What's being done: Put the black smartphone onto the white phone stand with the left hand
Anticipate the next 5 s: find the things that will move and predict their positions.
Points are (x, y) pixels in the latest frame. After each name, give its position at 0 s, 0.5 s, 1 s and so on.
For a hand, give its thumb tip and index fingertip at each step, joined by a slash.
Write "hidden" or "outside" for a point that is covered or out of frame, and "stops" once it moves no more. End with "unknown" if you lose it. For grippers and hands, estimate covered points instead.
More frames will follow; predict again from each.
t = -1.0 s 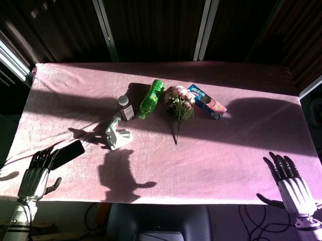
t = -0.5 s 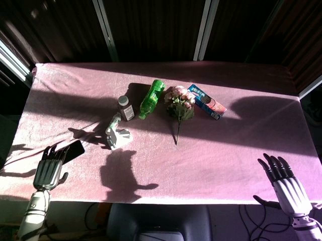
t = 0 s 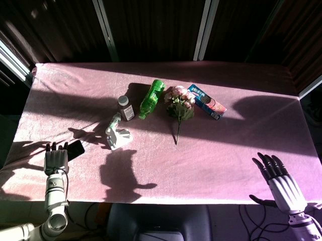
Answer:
black smartphone: (66, 155) (67, 154) (68, 154) (70, 154) (71, 153) (72, 153) (72, 146) (86, 135) (102, 127) (109, 128) (114, 131)
left robot hand: (66, 168)/(66, 143) (67, 166)/(66, 142) (68, 165)/(67, 142) (71, 163)/(68, 143) (73, 162)/(70, 142) (74, 161)/(72, 141) (74, 156)/(71, 135) (89, 149)/(84, 128) (106, 139)/(100, 120) (113, 138)/(106, 119) (118, 142)/(110, 124)

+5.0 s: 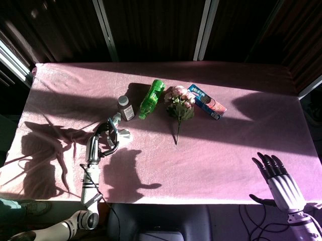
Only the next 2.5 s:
left robot hand: (118, 142)/(110, 124) (118, 142)/(110, 124) (118, 142)/(110, 124) (119, 143)/(110, 124) (120, 143)/(107, 121) (120, 144)/(106, 118)

